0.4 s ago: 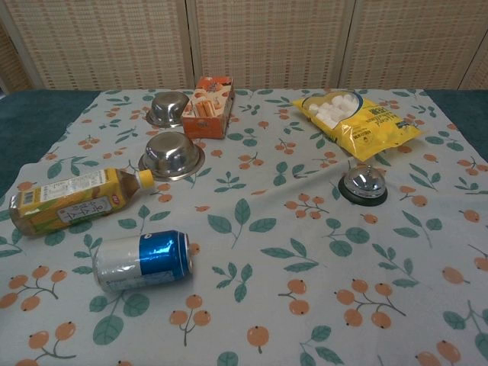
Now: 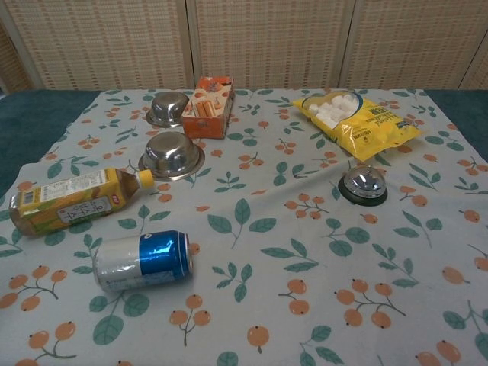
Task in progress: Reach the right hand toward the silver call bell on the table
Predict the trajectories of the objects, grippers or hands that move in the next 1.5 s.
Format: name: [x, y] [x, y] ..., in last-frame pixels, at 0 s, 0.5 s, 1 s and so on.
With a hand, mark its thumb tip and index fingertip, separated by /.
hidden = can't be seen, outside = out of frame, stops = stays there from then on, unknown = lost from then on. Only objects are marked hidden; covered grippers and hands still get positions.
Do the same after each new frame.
robot hand: outside [421, 170]/[363, 155] [390, 177]/[342, 165] [393, 169]/[341, 152]

